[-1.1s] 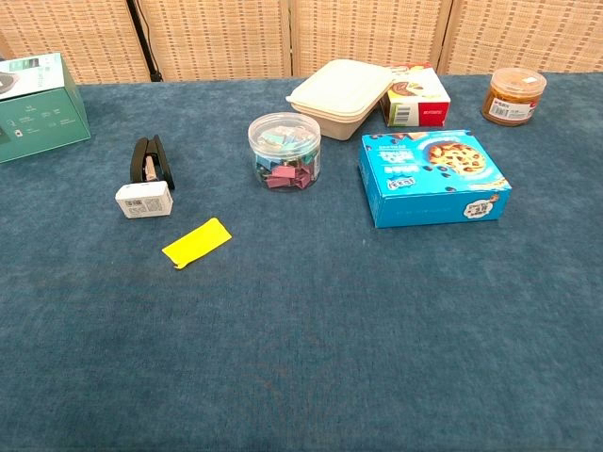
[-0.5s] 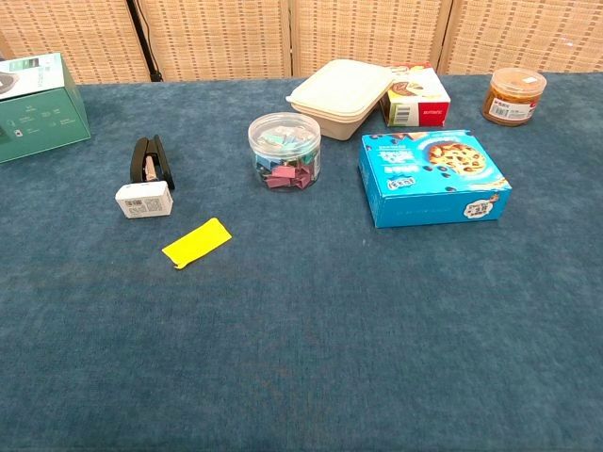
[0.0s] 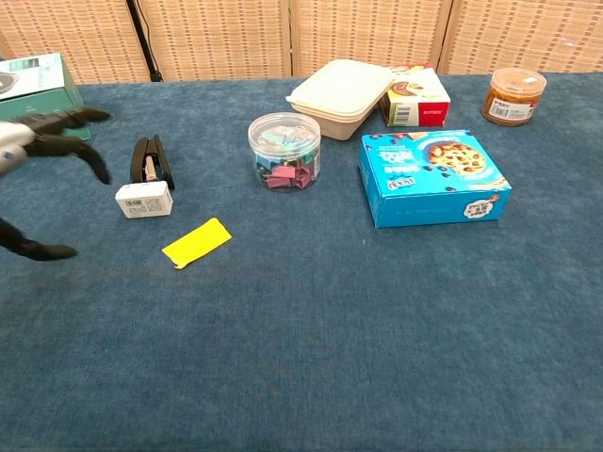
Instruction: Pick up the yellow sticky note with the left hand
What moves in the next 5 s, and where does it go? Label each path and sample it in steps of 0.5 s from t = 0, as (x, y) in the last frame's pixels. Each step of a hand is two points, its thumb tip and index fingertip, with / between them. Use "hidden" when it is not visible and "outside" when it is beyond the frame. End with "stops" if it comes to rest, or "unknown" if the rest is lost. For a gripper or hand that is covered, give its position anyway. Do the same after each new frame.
left robot hand: (75, 252)/(107, 182) (148, 274)/(182, 202) (168, 274)/(198, 205) (178, 269)/(208, 202) (182, 263)/(210, 200) (184, 263)/(210, 205) (187, 258)/(216, 199) (193, 252)/(214, 205) (188, 253)/(199, 224) (188, 252)/(197, 234) (190, 248)/(195, 238)

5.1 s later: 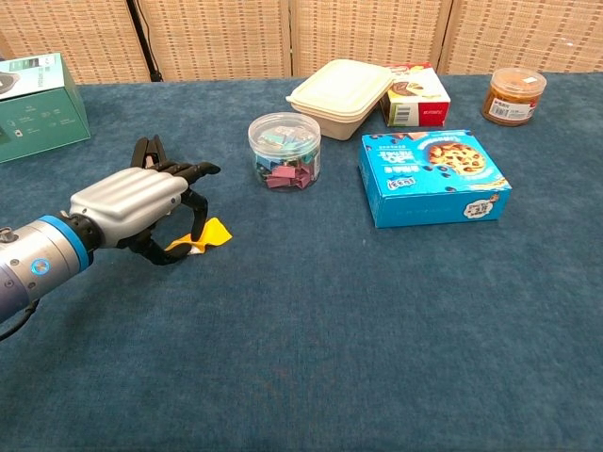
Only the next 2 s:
yellow sticky note: (201, 237) (200, 233) (199, 218) (185, 195) (155, 170)
left robot hand: (190, 247)/(195, 239) (189, 239)/(192, 233) (186, 220)/(188, 215) (169, 193)/(171, 188) (137, 169)/(139, 163)

